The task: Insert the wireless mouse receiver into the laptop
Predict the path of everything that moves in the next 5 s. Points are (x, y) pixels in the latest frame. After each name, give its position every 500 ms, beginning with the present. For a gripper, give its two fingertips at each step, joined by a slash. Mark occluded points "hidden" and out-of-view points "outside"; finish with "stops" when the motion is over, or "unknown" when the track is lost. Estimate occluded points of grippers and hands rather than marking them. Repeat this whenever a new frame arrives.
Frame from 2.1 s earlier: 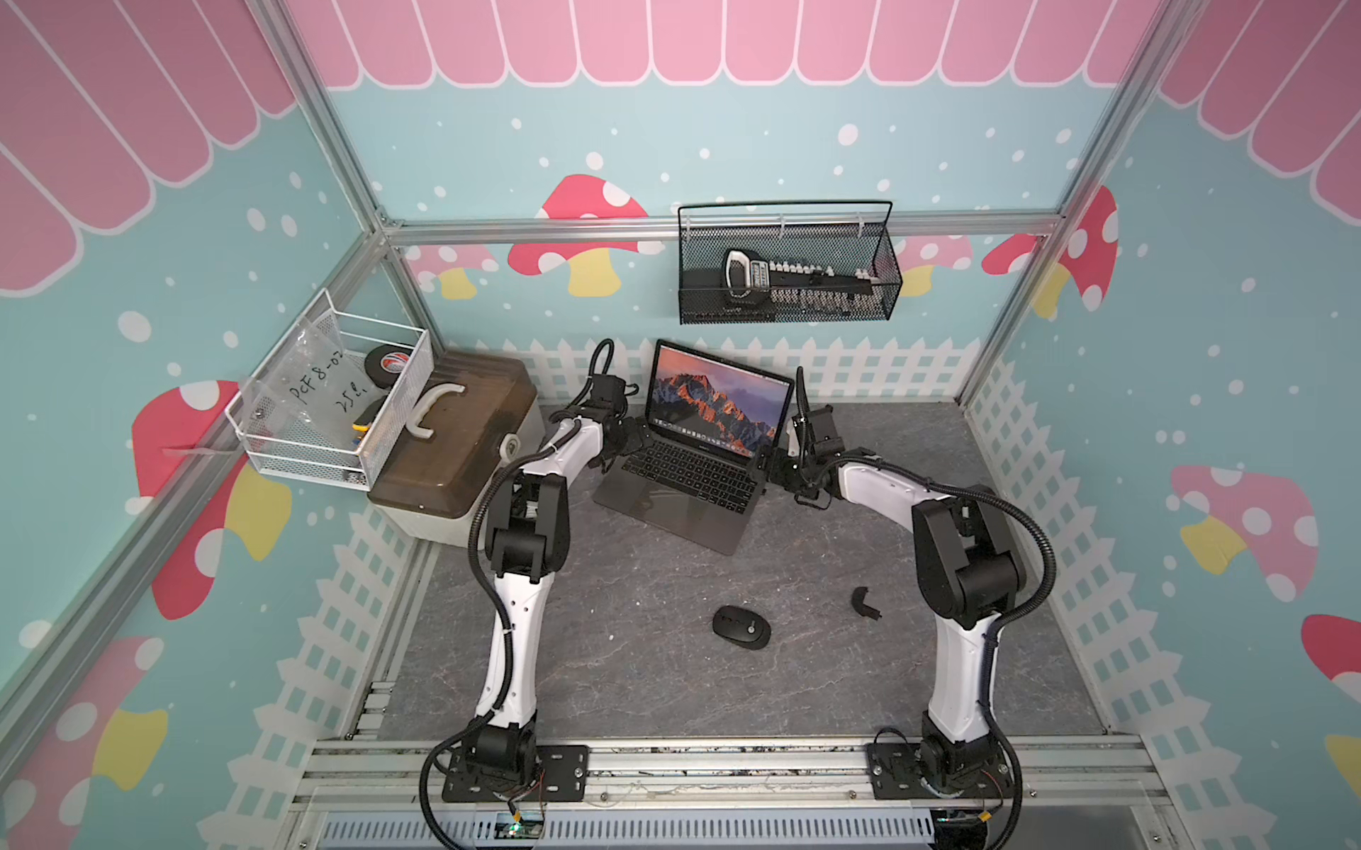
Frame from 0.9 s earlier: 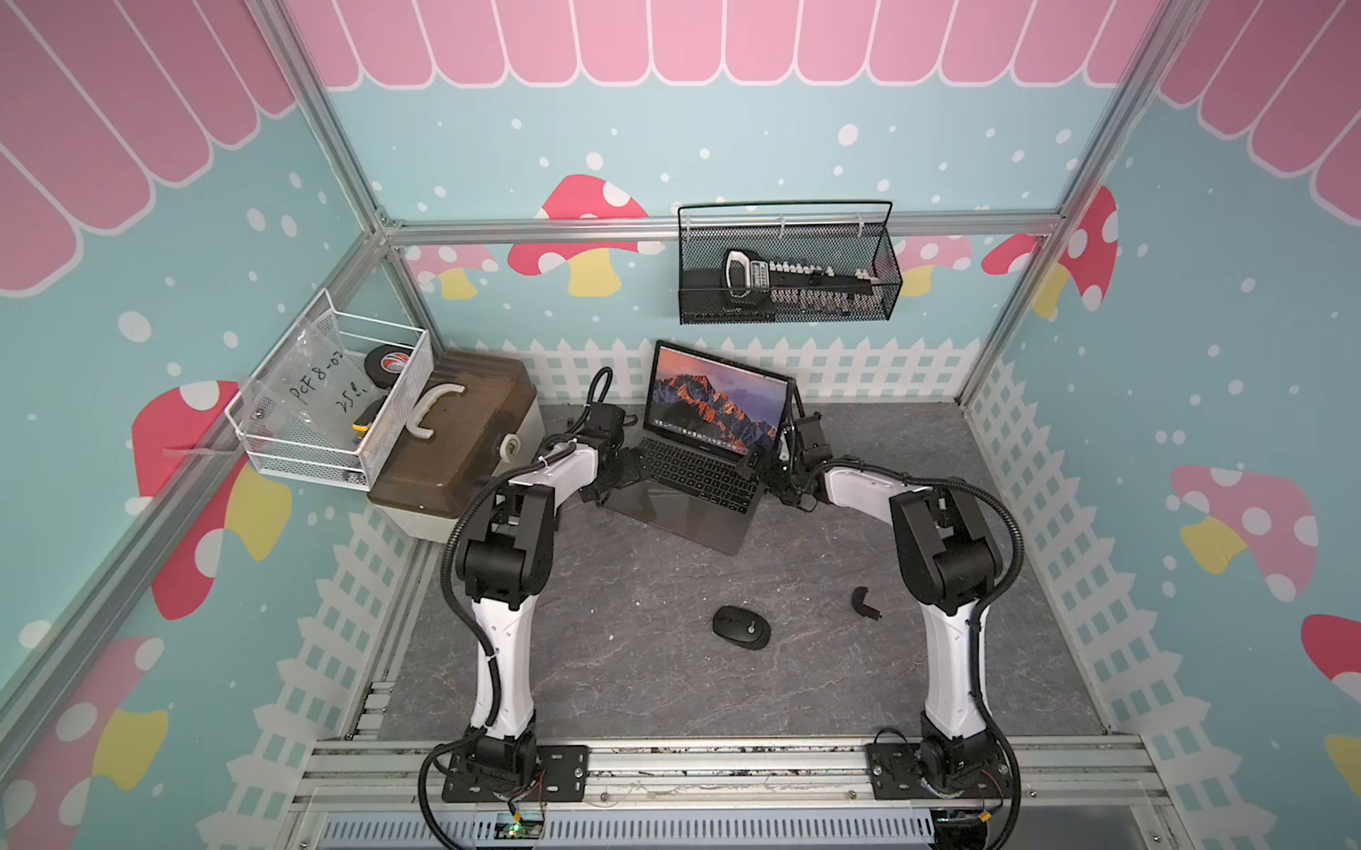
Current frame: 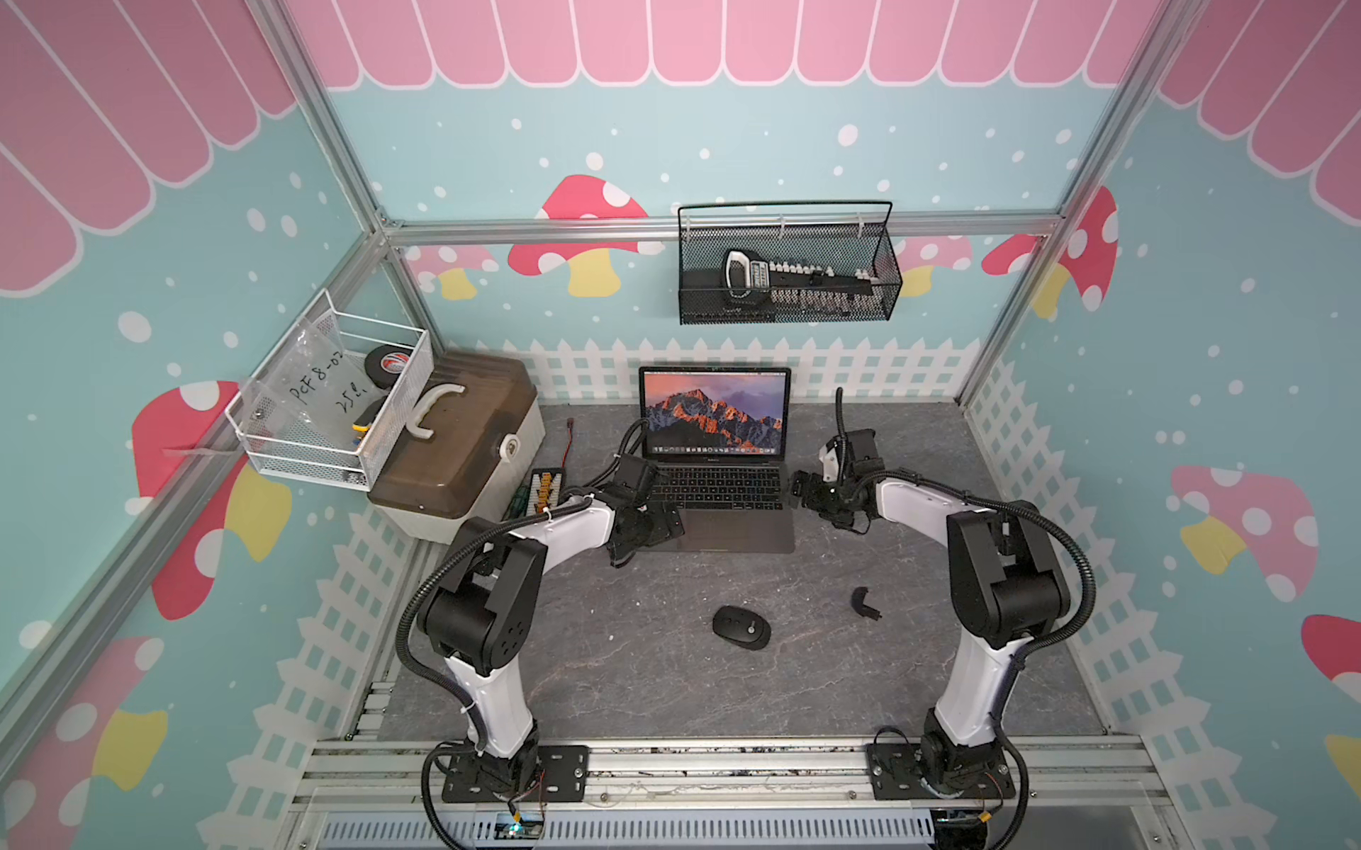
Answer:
black wireless mouse: (740, 627) (740, 627) (740, 627) (740, 627) (741, 622) (743, 605) (750, 534) (741, 549) (736, 546) (730, 544) (725, 535)
robot's left gripper: (636, 544)/(680, 527) (631, 539)/(677, 522) (604, 539)/(650, 524) (585, 539)/(631, 521) (583, 538)/(628, 521) (612, 517)/(651, 512) (713, 504)/(737, 554) (734, 534)/(744, 565) (726, 559)/(728, 566) stops
robot's right gripper: (781, 496)/(819, 510) (794, 517)/(836, 528) (736, 614)/(772, 590) (725, 648)/(755, 615) (737, 648)/(764, 617) (745, 619)/(768, 601) (756, 544)/(776, 533) (743, 572)/(757, 556) (739, 562)/(755, 540) (741, 565)/(746, 535) (739, 560)/(741, 543)

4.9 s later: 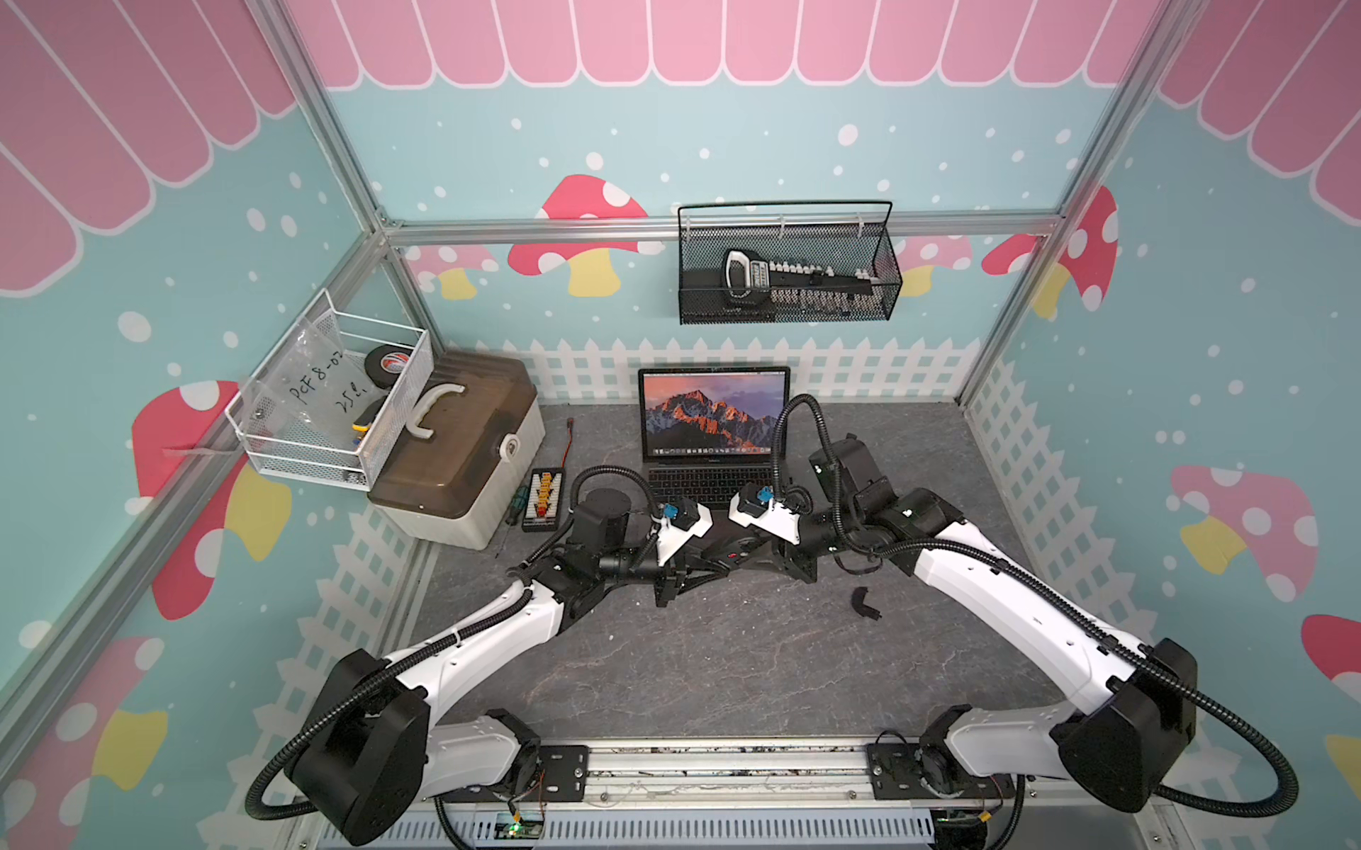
black wireless mouse: (727, 542) (708, 491) (695, 457) (687, 451) (687, 447) (685, 449) (683, 453) (684, 454) (652, 477) (615, 505) (605, 507)
robot's left gripper: (726, 565)/(728, 572) (684, 500)/(708, 528) (660, 464)/(671, 461) (674, 447)/(676, 446) (676, 435)/(678, 435) (680, 431)/(682, 432) (673, 435)/(676, 436) (672, 435)/(674, 436) (641, 458)/(645, 455) (607, 492)/(614, 487) (583, 504)/(590, 497)
robot's right gripper: (740, 562)/(742, 545) (712, 506)/(718, 496) (693, 470)/(699, 469) (683, 463)/(687, 463) (684, 453)/(688, 454) (680, 459)/(684, 459) (680, 462)/(684, 462) (680, 462)/(684, 462) (777, 484)/(822, 492) (840, 588)/(878, 590) (847, 597)/(867, 600)

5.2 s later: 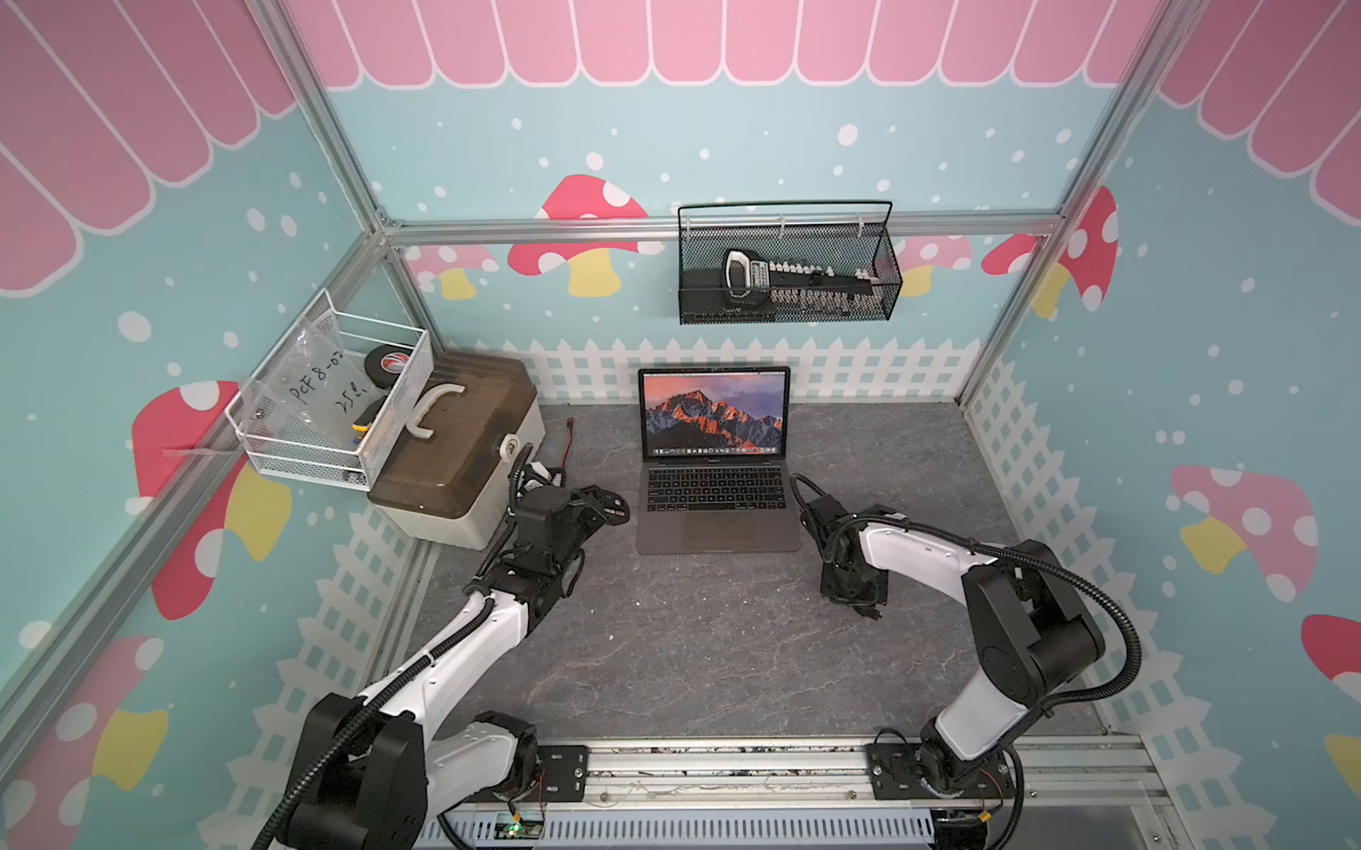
black wireless mouse: (604, 506) (615, 501) (609, 502) (619, 492) (646, 459) (651, 435) stops
small curved black battery cover: (863, 603) (863, 603) (835, 550) (784, 478) (713, 442) (675, 424) (668, 419) (668, 417) (666, 421) stops
robot's left gripper: (590, 495)/(596, 489) (605, 489)/(611, 484) (592, 493)/(597, 488) (605, 474)/(605, 469) (646, 437)/(644, 432) (639, 423)/(637, 418) (631, 423)/(629, 418) stops
robot's right gripper: (848, 600)/(863, 602) (859, 601)/(862, 602) (853, 541)/(855, 542) (776, 474)/(777, 474) (714, 433)/(714, 433) (675, 426)/(676, 426) (663, 426)/(663, 426) stops

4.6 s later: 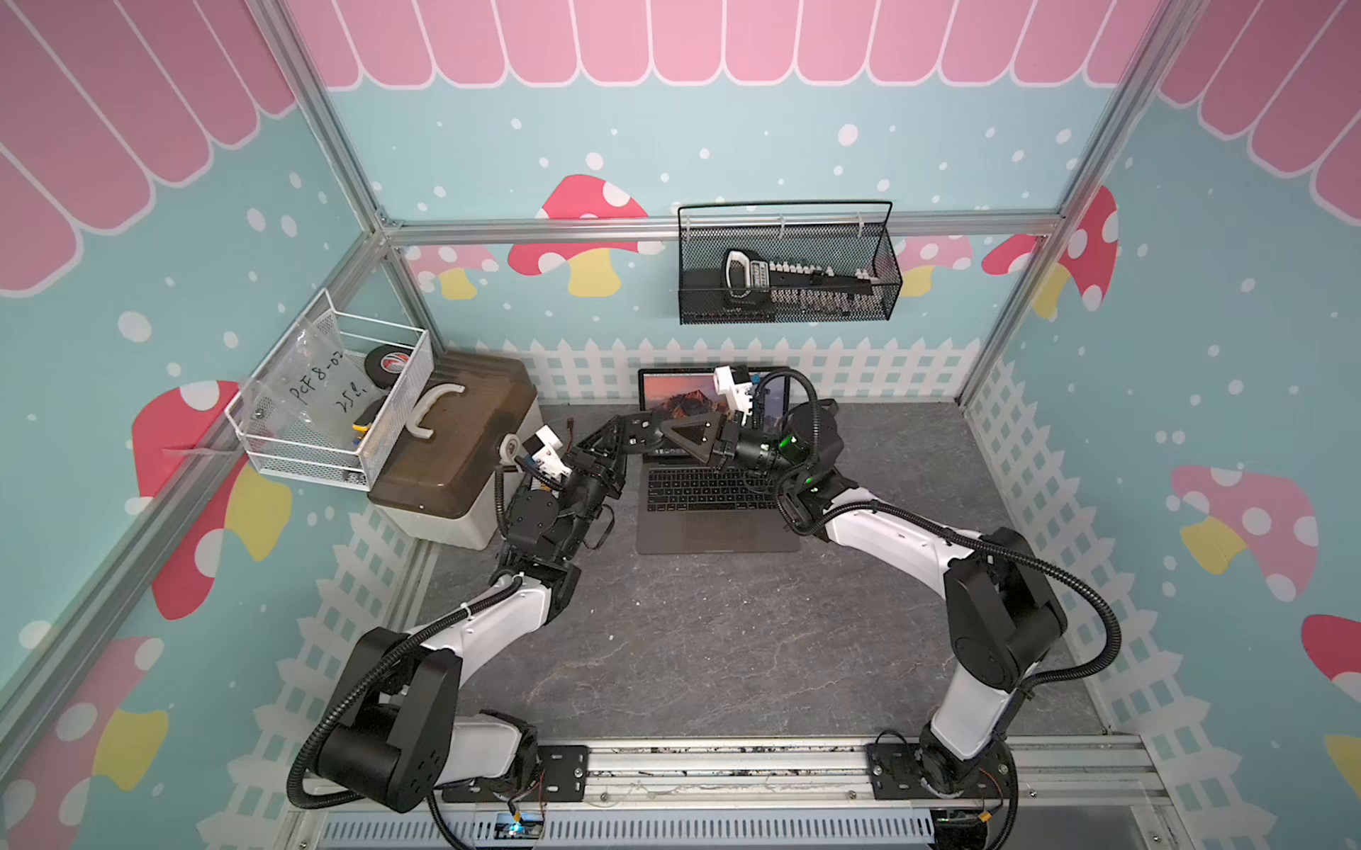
robot's right gripper: (662, 425)/(662, 425) (662, 425)/(662, 426) (662, 426)/(662, 426) (662, 426)/(662, 428) (662, 427)/(663, 431) (663, 428)/(666, 432) (663, 429)/(669, 433) (664, 433)/(674, 438) (661, 436)/(683, 441) (673, 448)/(697, 447) (690, 443)/(694, 442)

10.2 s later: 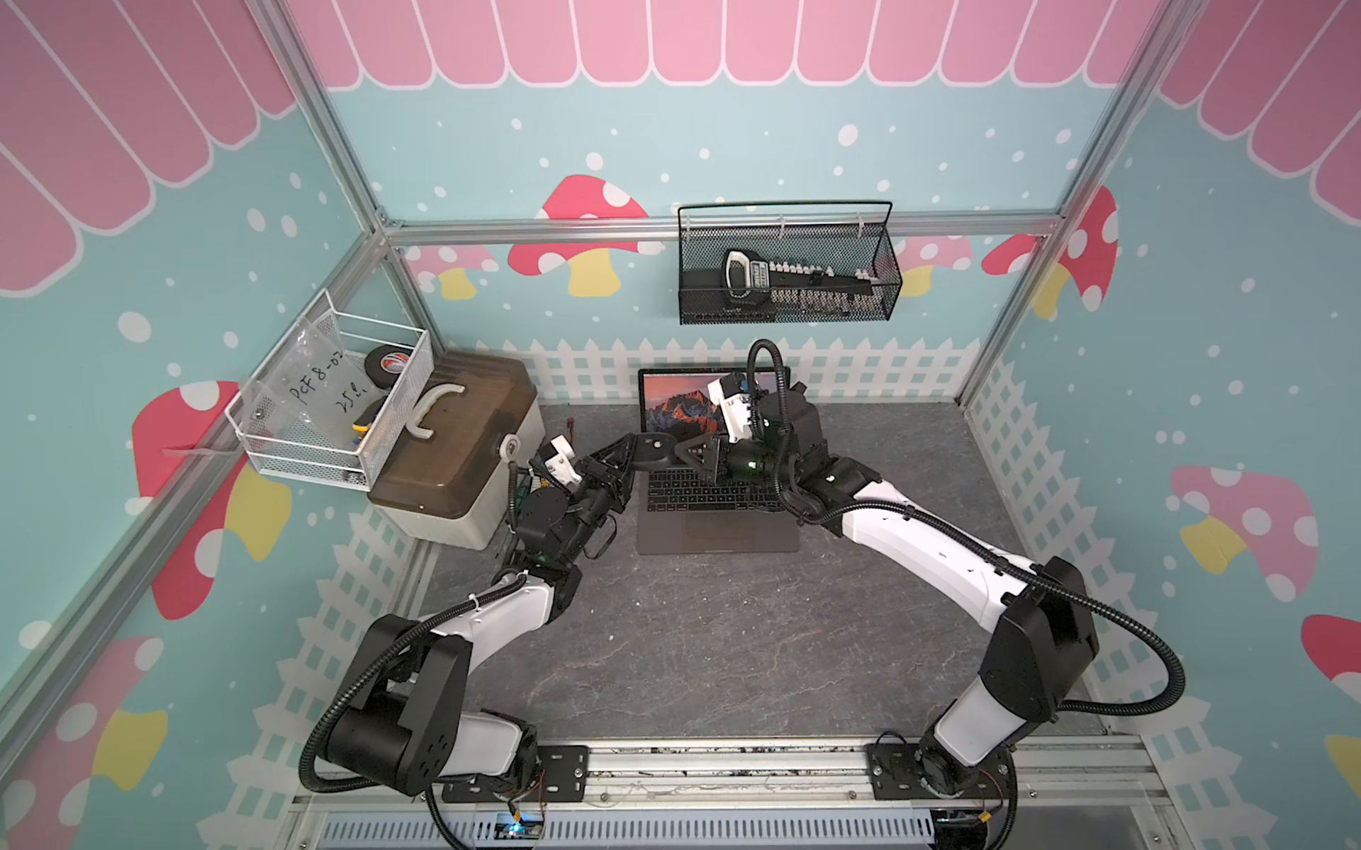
black wireless mouse: (649, 450) (655, 455) (655, 455) (659, 459) (659, 459) (674, 513) (694, 571) (706, 587) stops
small curved black battery cover: (663, 446) (670, 450) (670, 450) (674, 455) (674, 455) (688, 514) hidden hidden hidden hidden hidden
robot's left gripper: (637, 443)/(635, 438) (643, 448)/(641, 443) (643, 446)/(642, 440) (646, 452)/(645, 446) (645, 455)/(645, 449) (655, 485)/(658, 480) (670, 557)/(681, 556) (690, 574)/(699, 577) (691, 583)/(706, 591) (688, 576)/(714, 591) (675, 588)/(701, 604)
robot's right gripper: (676, 449)/(677, 449) (661, 451)/(664, 451) (674, 450)/(715, 450) (668, 457)/(709, 457) (665, 460)/(705, 459) (688, 458)/(736, 455) (766, 475)/(814, 484) (796, 480)/(844, 491) stops

